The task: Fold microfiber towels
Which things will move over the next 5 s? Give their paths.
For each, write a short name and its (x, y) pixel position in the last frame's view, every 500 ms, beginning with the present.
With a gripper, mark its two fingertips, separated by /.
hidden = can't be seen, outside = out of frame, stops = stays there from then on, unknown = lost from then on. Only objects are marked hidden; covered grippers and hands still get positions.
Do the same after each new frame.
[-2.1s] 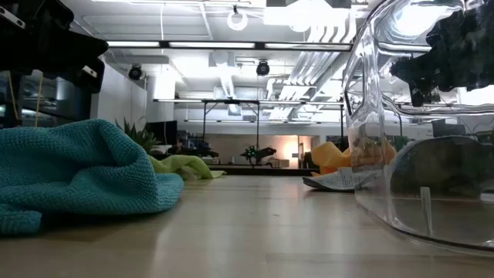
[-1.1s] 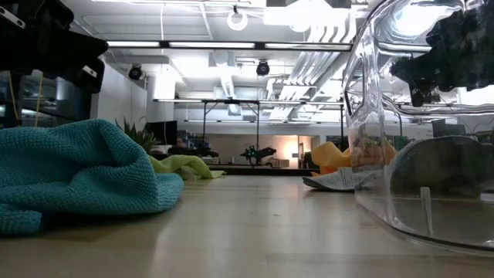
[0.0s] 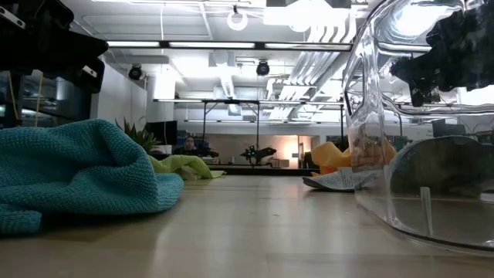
gray microfiber towel: (417, 168) (417, 168) (417, 168) (417, 168) (417, 168) (417, 169) (399, 163) (360, 150) (340, 143) stops
robot's left gripper: (105, 47)/(105, 46) (105, 46)/(105, 46) (105, 46)/(105, 46) (109, 48)/(109, 48) (118, 39)/(118, 39) (130, 32)/(130, 32) (138, 42)/(138, 42) (163, 42)/(163, 42) (198, 101)/(199, 92) (260, 136)/(268, 132) (262, 151)/(268, 153)
robot's right gripper: (384, 75)/(384, 75) (384, 75)/(384, 75) (391, 9)/(391, 9) (407, 61)/(402, 77) (429, 95)/(421, 110) (442, 138)/(428, 142) (434, 156)/(426, 156) (341, 109)/(341, 110) (311, 87)/(311, 87) stops

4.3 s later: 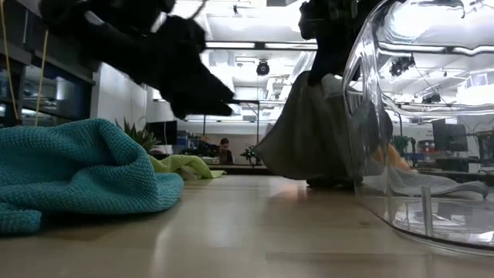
gray microfiber towel: (340, 144) (340, 144) (340, 143) (331, 157) (313, 168) (303, 175) (292, 175) (274, 171) stops
robot's left gripper: (235, 116)/(237, 103) (264, 149)/(273, 148) (262, 154)/(264, 154) (243, 151)/(243, 151) (197, 149)/(197, 149) (194, 149)/(194, 149) (195, 143)/(195, 143) (193, 144)/(193, 144) (197, 142)/(197, 142) stops
robot's right gripper: (310, 87)/(310, 87) (309, 87)/(309, 87) (309, 87)/(309, 87) (301, 65)/(303, 71) (303, 83)/(308, 98) (327, 128)/(328, 135) (349, 184)/(349, 184) (319, 167)/(319, 167) (331, 118)/(331, 119) (340, 143)/(356, 162) (325, 166)/(342, 186)

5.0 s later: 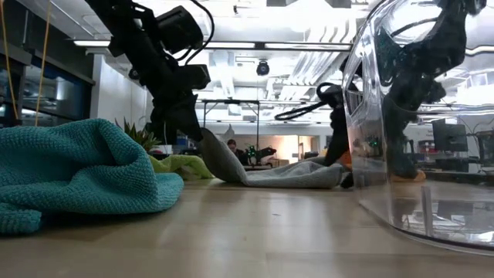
robot's right gripper: (325, 166)/(342, 186) (286, 102)/(295, 131) (279, 110)/(288, 131) (321, 124)/(336, 144) (323, 156)/(345, 173) (288, 169)/(310, 190) (258, 134)/(275, 159) (259, 138)/(274, 157) (261, 136)/(273, 153) (267, 140)/(279, 158) (276, 126)/(287, 138)

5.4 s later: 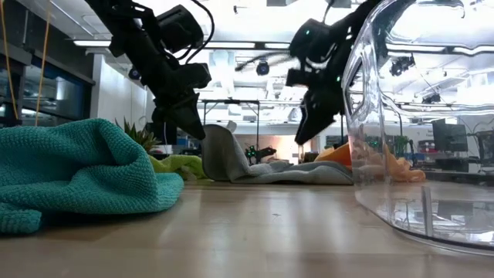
gray microfiber towel: (264, 167) (264, 167) (264, 167) (264, 167) (264, 166) (276, 151) (275, 119) (272, 103) (282, 118) (302, 132) (313, 131)
robot's left gripper: (202, 139)/(202, 139) (202, 139)/(202, 139) (202, 139)/(202, 139) (202, 139)/(202, 139) (202, 139)/(202, 139) (211, 98)/(211, 98) (209, 44)/(209, 44) (204, 31)/(204, 31) (192, 59)/(192, 59) (185, 72)/(185, 72) (224, 108)/(224, 108)
robot's right gripper: (299, 146)/(297, 143) (292, 168)/(288, 160) (295, 172)/(292, 167) (292, 170)/(290, 166) (290, 166)/(290, 166) (299, 117)/(299, 117) (323, 34)/(323, 34) (336, 22)/(336, 22) (359, 46)/(359, 46) (402, 51)/(402, 51) (392, 97)/(392, 97)

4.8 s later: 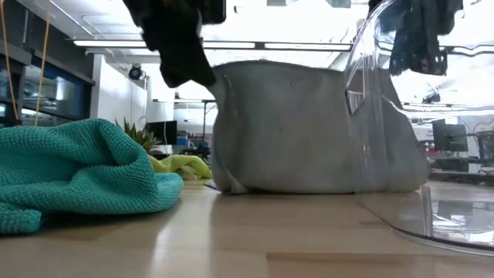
gray microfiber towel: (313, 131) (313, 131) (283, 107) (272, 111) (296, 128) (312, 130) (301, 123) (296, 119) (301, 126) (307, 139) (301, 151)
robot's left gripper: (214, 86)/(214, 86) (229, 88)/(229, 88) (214, 38)/(214, 38) (213, 41)/(213, 41) (191, 83)/(191, 83) (223, 68)/(223, 68) (220, 61)/(220, 61) (206, 62)/(206, 62) (194, 72)/(193, 72) (208, 112)/(208, 112) (209, 138)/(209, 138)
robot's right gripper: (384, 78)/(384, 78) (372, 79)/(372, 79) (347, 33)/(347, 33) (360, 52)/(360, 52) (399, 76)/(399, 76) (428, 91)/(428, 91) (387, 67)/(387, 67) (378, 56)/(378, 56) (408, 71)/(408, 71) (417, 105)/(417, 105) (383, 123)/(383, 123)

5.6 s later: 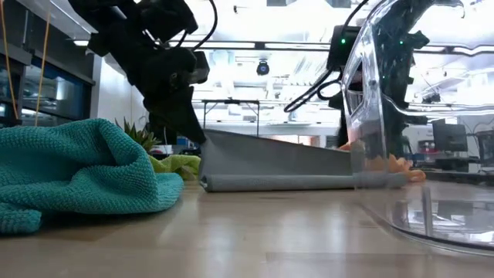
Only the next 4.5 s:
gray microfiber towel: (295, 166) (300, 174) (301, 178) stops
robot's left gripper: (202, 143)/(202, 143) (204, 145)/(205, 143) (197, 112)/(200, 106) (211, 110)/(211, 108) (232, 167)/(232, 167) (238, 137)/(238, 137) (248, 87)/(248, 87) (251, 140)/(251, 140) (251, 139)/(251, 139) (236, 36)/(236, 36)
robot's right gripper: (369, 159)/(369, 159) (367, 158)/(372, 158) (361, 115)/(375, 121) (364, 108)/(371, 114) (346, 139)/(346, 139) (336, 121)/(336, 121) (365, 166)/(365, 166) (337, 174)/(337, 174) (313, 124)/(313, 124) (391, 125)/(397, 130)

